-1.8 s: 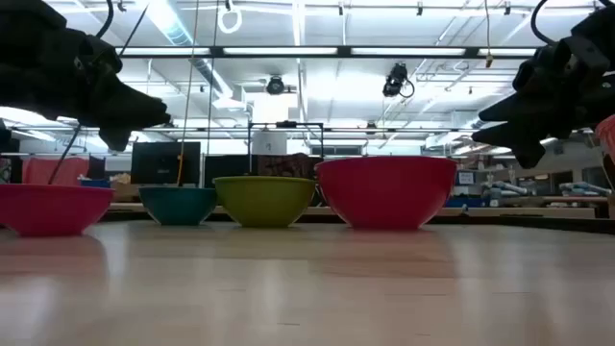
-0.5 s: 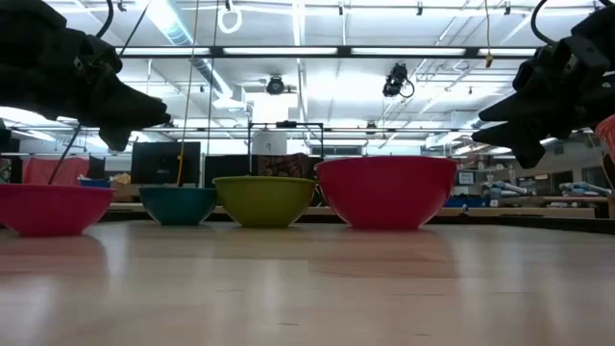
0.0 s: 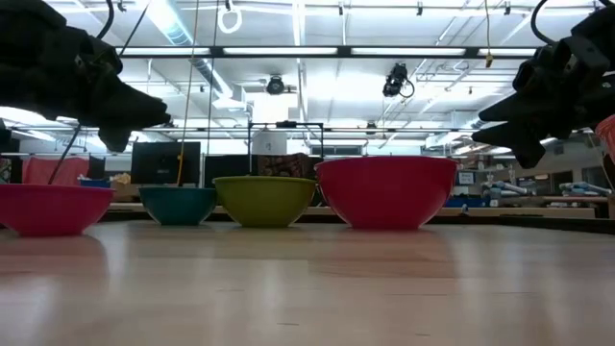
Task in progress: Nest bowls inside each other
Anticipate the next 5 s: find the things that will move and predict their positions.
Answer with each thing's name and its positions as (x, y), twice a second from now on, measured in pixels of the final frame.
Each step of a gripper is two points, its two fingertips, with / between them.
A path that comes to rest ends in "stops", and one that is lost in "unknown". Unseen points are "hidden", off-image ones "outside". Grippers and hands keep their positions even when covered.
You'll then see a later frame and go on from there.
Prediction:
robot's left gripper: (167, 117)/(164, 108) (167, 37)/(162, 22) (158, 18)/(152, 2) (168, 29)/(166, 14) (196, 14)/outside outside outside outside outside outside outside
robot's right gripper: (478, 120)/(472, 138) (462, 74)/(460, 97) outside/(476, 25) outside/(445, 23) outside/(429, 18) outside outside outside/(453, 10) (569, 22)/(529, 61) (590, 75)/(536, 101) outside/(598, 153)

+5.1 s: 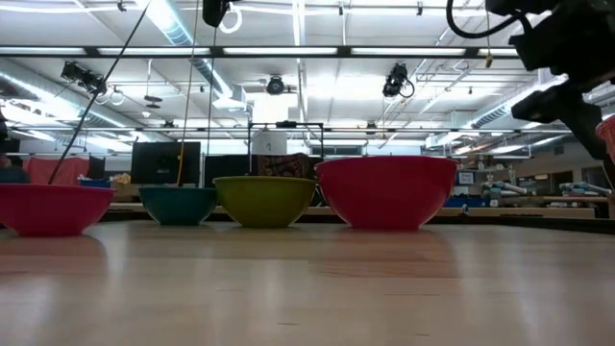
large red bowl: (385, 191) (385, 191) (385, 191) (385, 191) (385, 191) (385, 191) (387, 191) (399, 190) (410, 190) stops
orange bowl: (611, 149) (611, 149) (607, 152) (577, 82) (462, 97) (376, 120) (389, 164) hidden hidden hidden hidden
robot's left gripper: outside outside (272, 7)/outside (262, 16)/outside (260, 7)/outside (259, 8)/outside (258, 10)/outside (255, 18)/outside (245, 53)/(254, 36) (242, 113)/(252, 100) (237, 168)/(248, 163)
robot's right gripper: outside/(610, 159) outside outside (592, 132)/(592, 132) (419, 95)/(419, 95) (415, 139)/(415, 139) (429, 178)/(430, 178) (422, 182)/(432, 186) (426, 155)/(444, 160) (403, 113)/(416, 121) (390, 84)/(401, 96)

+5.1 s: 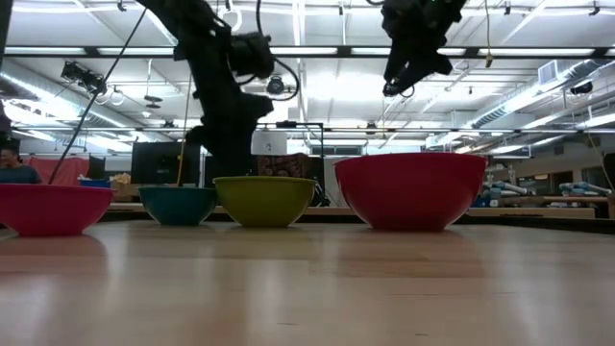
lime green bowl: (264, 201) (255, 199) (242, 198) (242, 198) (242, 198) (242, 198) (248, 188) (264, 164) (297, 153) (342, 151) (387, 150)
robot's left gripper: (235, 177)/(247, 173) (226, 189)/(233, 186) (217, 172)/(223, 165) (185, 136)/(202, 129) (170, 176)/(196, 166) (181, 195)/(200, 190) (186, 198)/(192, 196) (211, 176)/(211, 176) (260, 116)/(260, 116) (326, 117)/(326, 117) (356, 141)/(357, 141)
robot's right gripper: (386, 80)/(397, 92) (376, 65)/(387, 79) (379, 67)/(390, 81) (382, 75)/(393, 87) (379, 74)/(389, 85) (378, 74)/(389, 86) (378, 75)/(389, 86) (380, 76)/(391, 88) (391, 67)/(404, 78) (409, 43)/(421, 54) (412, 52)/(426, 64)

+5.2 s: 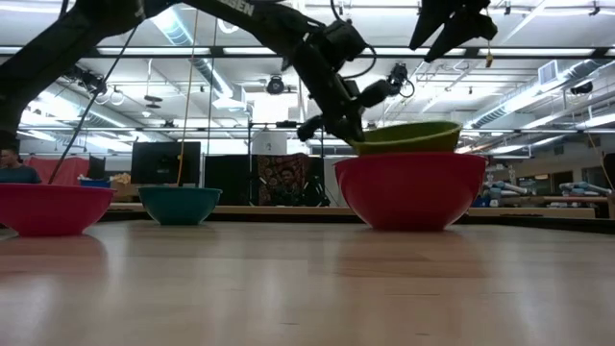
robot's left gripper: (363, 148)/(363, 148) (366, 159)/(367, 159) (357, 156)/(373, 152) (331, 153)/(345, 154) (325, 130)/(336, 132) (246, 144)/(258, 145) (165, 159)/(181, 161) (150, 173)/(167, 175) (142, 189)/(159, 191) (139, 182)/(156, 184) (163, 172)/(181, 173)
robot's right gripper: (412, 51)/(426, 62) (408, 41)/(422, 55) (409, 41)/(423, 54) (409, 44)/(423, 56) (417, 49)/(432, 61) (414, 50)/(428, 60) (388, 64)/(401, 79) stops

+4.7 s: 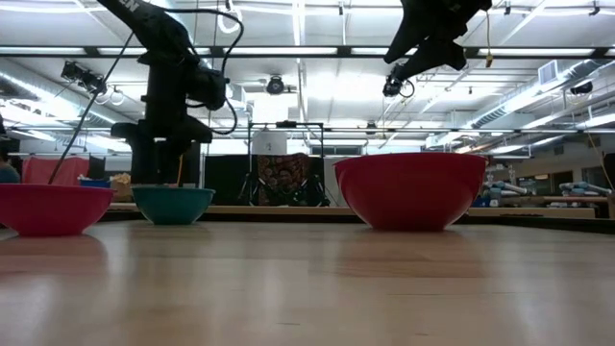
small teal bowl: (173, 205) (173, 205) (172, 204) (169, 202) (167, 202) (166, 203) (166, 204) (171, 204) (174, 205) (180, 205) (205, 195)
robot's left gripper: (148, 181)/(163, 183) (172, 159)/(189, 158) (136, 176)/(154, 172) (124, 175)/(142, 172) (133, 196)/(150, 191) (144, 189)/(161, 185) (104, 176)/(124, 174) (122, 187)/(140, 184) (117, 192)/(143, 187) (137, 205)/(151, 203) (161, 198)/(161, 198)
robot's right gripper: (386, 64)/(397, 80) (387, 62)/(396, 79) (386, 59)/(394, 76) (386, 59)/(394, 76) (380, 49)/(388, 69) (380, 50)/(388, 69) (379, 46)/(387, 66) (380, 44)/(387, 65) (379, 45)/(387, 65) stops

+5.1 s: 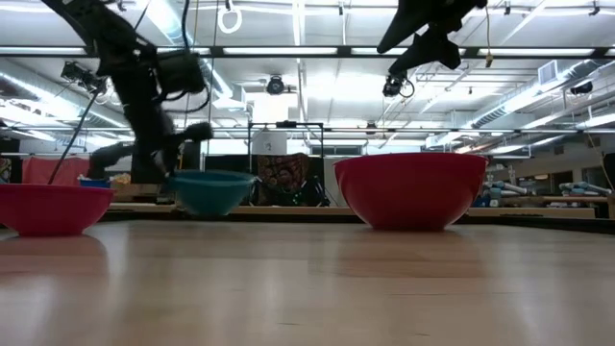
small teal bowl: (211, 192) (267, 123) (299, 107) (316, 99) (331, 102) (345, 111) (375, 134) (406, 169) hidden hidden hidden
robot's left gripper: (175, 190)/(175, 190) (235, 132)/(235, 131) (273, 113)/(273, 113) (282, 104)/(283, 104) (297, 108)/(299, 106) (306, 112)/(324, 95) (308, 104)/(329, 84) (306, 89)/(325, 66) (297, 97)/(315, 72) (232, 114)/(246, 96) (137, 133)/(135, 121)
robot's right gripper: (379, 55)/(390, 73) (362, 82)/(375, 95) (343, 83)/(357, 96) (348, 87)/(362, 98) (358, 95)/(362, 97) (371, 109)/(372, 109) (399, 128)/(401, 128) (426, 157)/(427, 158) (429, 180)/(433, 181) (435, 164)/(450, 165) (398, 111)/(410, 115)

